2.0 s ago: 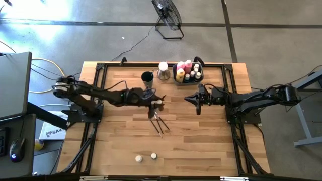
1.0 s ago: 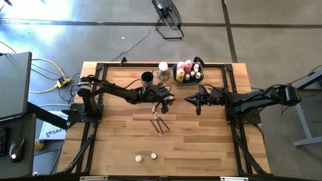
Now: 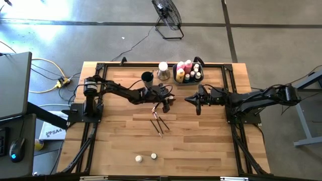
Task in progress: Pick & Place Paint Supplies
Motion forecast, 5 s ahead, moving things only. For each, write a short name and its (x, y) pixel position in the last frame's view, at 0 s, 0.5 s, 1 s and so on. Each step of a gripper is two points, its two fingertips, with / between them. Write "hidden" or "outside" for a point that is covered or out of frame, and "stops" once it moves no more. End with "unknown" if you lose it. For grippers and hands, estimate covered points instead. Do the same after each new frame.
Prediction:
robot's left gripper: (175, 96)/(176, 99) (175, 96)/(176, 101) (175, 93)/(177, 101) (174, 93)/(176, 101) (164, 88)/(166, 97) (146, 89)/(148, 98) (135, 84)/(138, 93) (134, 87)/(136, 96) stops
robot's right gripper: (185, 99)/(185, 99) (185, 99)/(185, 99) (185, 99)/(185, 99) (185, 99)/(185, 99) (185, 99)/(185, 99) (185, 99)/(185, 99) (184, 98)/(184, 98) (175, 107)/(175, 107) (173, 109)/(175, 104) (173, 104)/(176, 97) (172, 102)/(176, 95)

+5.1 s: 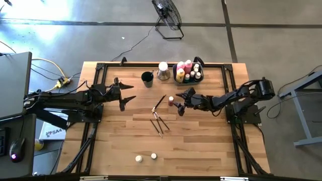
red paint bottle with white cap: (171, 101) (171, 101) (171, 101) (171, 101) (172, 99) (174, 98) (187, 86) (196, 81) (198, 77) (194, 76) (194, 78)
robot's right gripper: (172, 102)/(176, 95) (170, 102)/(173, 95) (169, 101)/(172, 95) (169, 100)/(172, 96) (170, 100)/(171, 97) (172, 96)/(174, 94) (185, 85)/(187, 82) (194, 80)/(197, 78) (196, 76)/(199, 74) (193, 75)/(196, 74) (193, 77)/(196, 76)

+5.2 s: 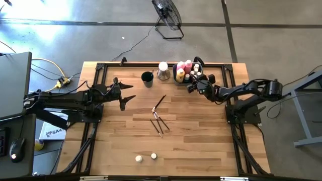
robot's right gripper: (192, 78)/(196, 76) (191, 78)/(196, 75) (187, 86)/(191, 80) (184, 107)/(184, 101) (177, 108)/(178, 102) (174, 110)/(174, 103) (170, 105)/(171, 98) (170, 99)/(172, 95) (170, 100)/(172, 95) (169, 99)/(171, 93) (167, 98)/(167, 92)

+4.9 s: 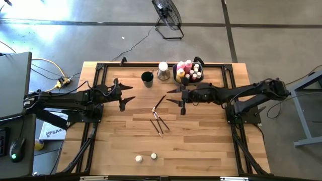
black-handled paintbrush: (156, 129) (156, 129) (156, 129) (156, 129) (156, 129) (156, 129) (156, 129) (156, 129) (158, 129) (162, 123) (165, 116)
black-handled paintbrush: (158, 123) (158, 123) (158, 123) (158, 123) (158, 123) (158, 123) (158, 123) (158, 123) (159, 123) (161, 120) (164, 114)
black-handled paintbrush: (162, 121) (162, 121) (162, 121) (162, 121) (162, 121) (162, 121) (162, 121) (162, 121) (162, 121) (163, 119) (165, 114)
robot's left gripper: (133, 88)/(135, 96) (133, 88)/(135, 96) (137, 98)/(137, 105) (143, 108)/(142, 111) (146, 120)/(146, 120) (151, 125)/(151, 125) (149, 131)/(149, 131) (149, 133)/(149, 133) (157, 131)/(157, 131) (163, 125)/(163, 125) (165, 117)/(165, 117)
robot's right gripper: (167, 99)/(167, 93) (165, 101)/(165, 96) (165, 102)/(165, 98) (170, 100)/(170, 99) (178, 98)/(178, 98) (182, 99)/(182, 99) stops

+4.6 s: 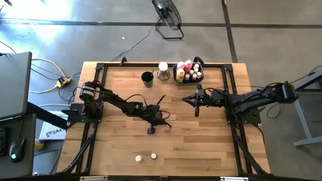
black-handled paintbrush: (163, 122) (166, 114) stops
black-handled paintbrush: (162, 120) (165, 113) stops
black-handled paintbrush: (163, 119) (166, 112) stops
robot's left gripper: (163, 123)/(163, 123) (165, 115)/(165, 115) (168, 119)/(168, 119) (160, 106)/(160, 106) (143, 107)/(143, 107) (140, 107)/(140, 107) (138, 106)/(138, 106) (141, 101)/(141, 101) stops
robot's right gripper: (182, 99)/(182, 99) (182, 99)/(182, 99) (182, 99)/(182, 99) (183, 100)/(183, 100) (183, 101)/(183, 101) (182, 100)/(182, 100) (179, 106)/(179, 106) (178, 114)/(178, 113) (175, 118)/(175, 113) stops

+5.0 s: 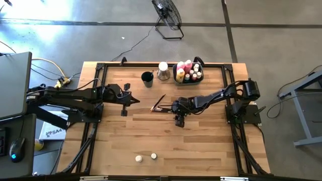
black-handled paintbrush: (166, 112) (166, 112) (166, 112) (165, 111) (165, 111) (164, 111) (165, 111) (168, 112) (172, 117) (175, 121) (177, 124)
black-handled paintbrush: (166, 110) (166, 110) (166, 110) (166, 110) (166, 110) (165, 109) (166, 108) (166, 107) (163, 106) (160, 105) (159, 105)
thin black paintbrush: (157, 103) (157, 103) (157, 103) (157, 103) (157, 103) (157, 103) (155, 100) (152, 96) (151, 93) (150, 89) (149, 88)
robot's left gripper: (140, 101)/(140, 101) (140, 101)/(140, 101) (140, 101)/(140, 101) (140, 101)/(140, 101) (140, 101)/(140, 101) (140, 101)/(140, 101) (140, 101)/(140, 101) (140, 100)/(140, 100) (142, 99)/(142, 99) (144, 102)/(144, 102) (147, 101)/(147, 101)
robot's right gripper: (175, 118)/(176, 113) (175, 117)/(176, 112) (175, 117)/(176, 111) (174, 115)/(176, 110) (173, 115)/(174, 111) (173, 114)/(174, 112) (176, 113)/(176, 113) (178, 111)/(178, 111) (179, 104)/(179, 104) (172, 105)/(172, 105) (170, 103)/(170, 103)

